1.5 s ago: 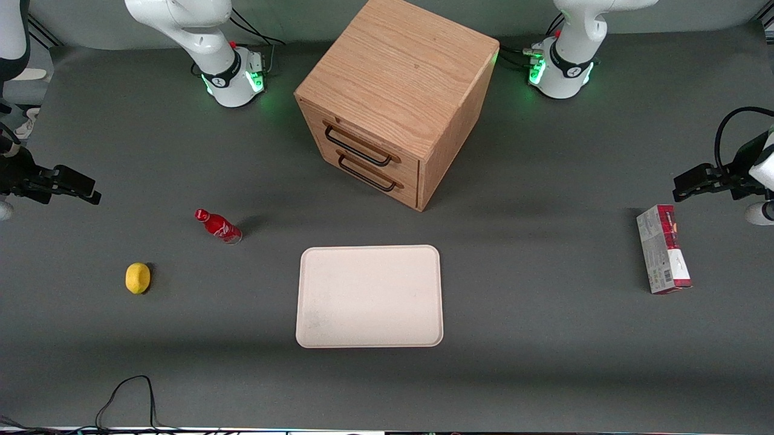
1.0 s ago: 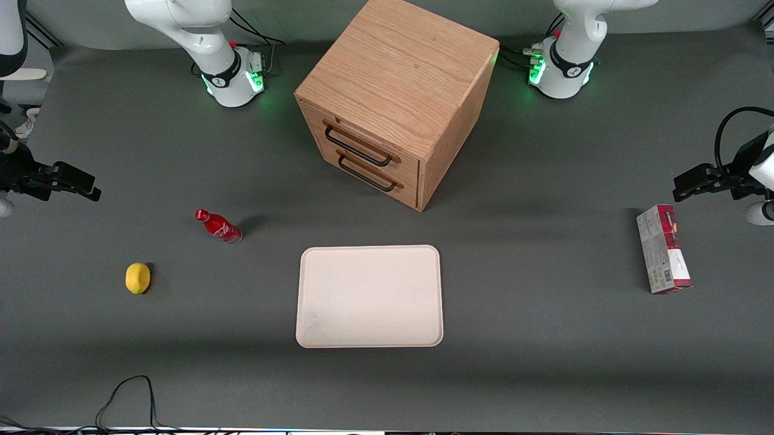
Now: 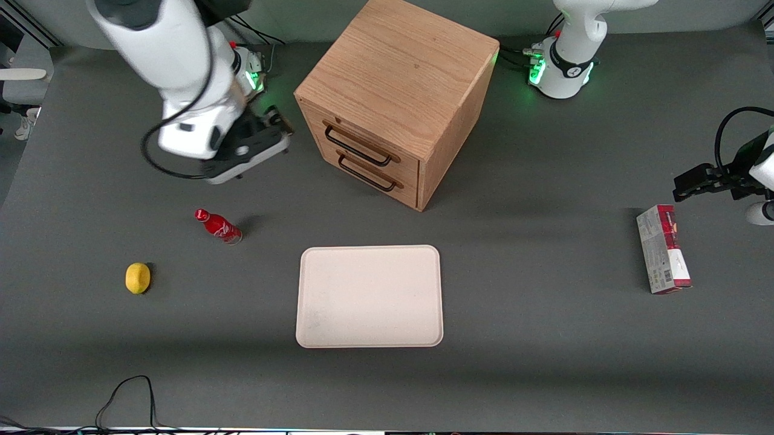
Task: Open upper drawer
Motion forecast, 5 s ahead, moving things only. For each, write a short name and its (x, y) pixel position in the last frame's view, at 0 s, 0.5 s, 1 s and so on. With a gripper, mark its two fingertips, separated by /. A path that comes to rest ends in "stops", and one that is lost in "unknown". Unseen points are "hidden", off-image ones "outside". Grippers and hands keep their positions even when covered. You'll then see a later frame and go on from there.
upper wooden drawer with black handle: (388, 97) (388, 97) (388, 97) (388, 97) (388, 97) (388, 97) (388, 97) (388, 97) (385, 101) (379, 111) (368, 128)
gripper: (238, 175)/(281, 152) (302, 167)/(334, 137) (329, 169)/(354, 136) (328, 169)/(349, 132) (332, 175)/(352, 139) (335, 182)/(354, 147) (339, 182)/(357, 149) (340, 185)/(358, 152) (340, 191)/(358, 159) (334, 200)/(352, 168) (311, 223)/(330, 190)

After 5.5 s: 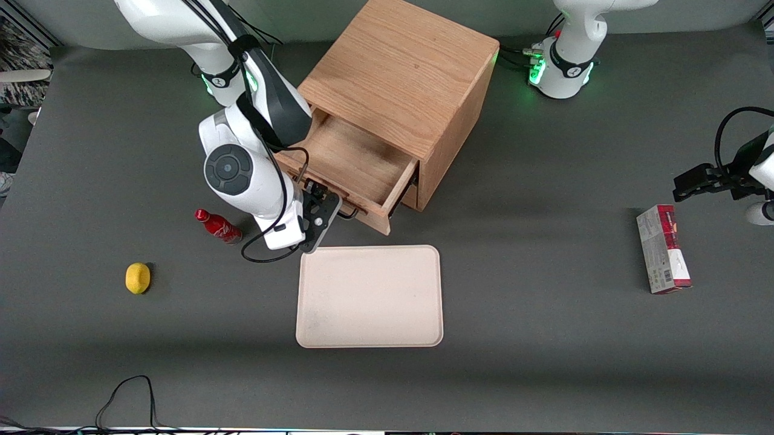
upper wooden drawer with black handle: (358, 144) (352, 154) (344, 167) (338, 176) (333, 183) stops
gripper: (303, 238)/(322, 205) (300, 251)/(320, 217) (289, 262)/(311, 229) (275, 273)/(298, 241) (268, 277)/(292, 245) (266, 279)/(290, 246) (244, 273)/(272, 237) (151, 240)/(196, 213) (79, 224)/(128, 214) (50, 207)/(98, 204) (50, 203)/(96, 202)

